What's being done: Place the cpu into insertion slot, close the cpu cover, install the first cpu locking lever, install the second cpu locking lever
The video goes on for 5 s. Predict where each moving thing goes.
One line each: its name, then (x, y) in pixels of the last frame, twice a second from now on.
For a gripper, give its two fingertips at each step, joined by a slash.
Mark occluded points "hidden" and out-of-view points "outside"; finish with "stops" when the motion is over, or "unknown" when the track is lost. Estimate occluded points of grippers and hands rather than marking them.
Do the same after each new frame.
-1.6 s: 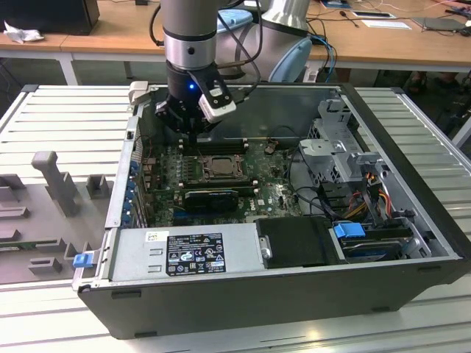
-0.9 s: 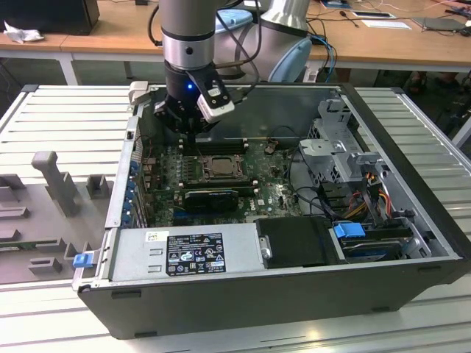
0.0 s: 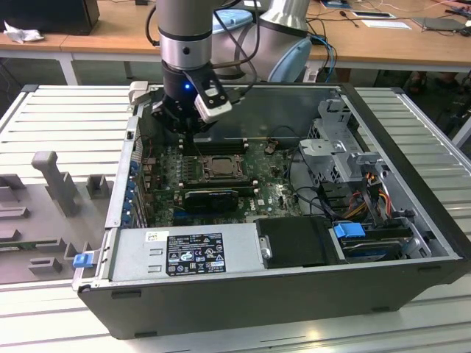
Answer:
first metal CPU locking lever: (198, 152) (197, 151) (196, 150) (196, 150) (196, 150) (196, 149) (198, 149) (203, 148) (214, 149) (218, 150) (218, 150)
gripper: (190, 148)/(190, 148) (188, 148)/(188, 148) (185, 147)/(185, 147) (184, 144)/(184, 144) (183, 143)/(183, 143) (183, 140)/(182, 140) (185, 140)/(185, 140) (201, 139)/(201, 139) (215, 143)/(215, 143) (220, 146)/(220, 146) (220, 145)/(220, 145)

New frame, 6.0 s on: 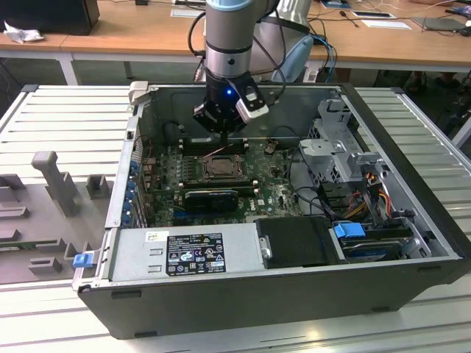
gripper: (224, 146)/(224, 146) (226, 148)/(226, 148) (227, 150)/(227, 150) (228, 151)/(227, 151) (228, 153)/(228, 153) (228, 154)/(228, 154) (228, 155)/(228, 155) (228, 155)/(228, 155) (228, 154)/(228, 155) (228, 150)/(228, 150) (229, 150)/(228, 150)

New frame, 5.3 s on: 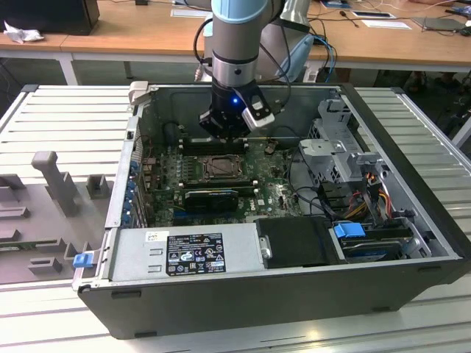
gripper: (229, 151)/(228, 151) (229, 151)/(229, 151) (230, 144)/(229, 144) (230, 145)/(230, 145) (230, 148)/(230, 148) (231, 151)/(231, 152) (231, 152)/(231, 152) (232, 155)/(231, 155) (230, 159)/(230, 159) (231, 164)/(230, 164) (230, 168)/(230, 168)

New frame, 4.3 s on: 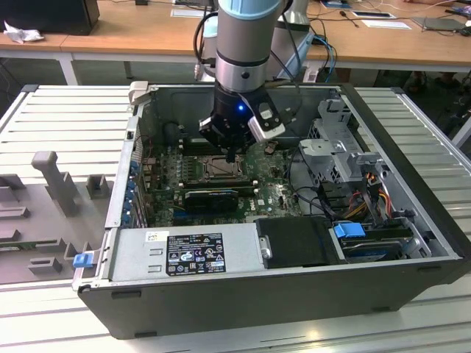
gripper: (230, 161)/(230, 161) (231, 167)/(230, 167) (229, 168)/(228, 168) (220, 170)/(219, 170) (214, 172)/(214, 172) (214, 175)/(213, 175) (210, 176)/(210, 176) (208, 176)/(208, 176) (206, 178)/(206, 178) stops

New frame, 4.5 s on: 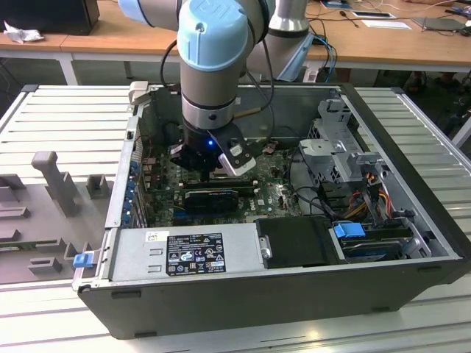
gripper: (205, 179)/(205, 179) (204, 179)/(204, 179) (203, 179)/(203, 179) (203, 178)/(203, 178) (203, 173)/(202, 173) (203, 162)/(203, 162) (215, 161)/(215, 161) (220, 164)/(220, 164) (219, 168)/(219, 168) (209, 172)/(209, 172) (209, 176)/(209, 176)

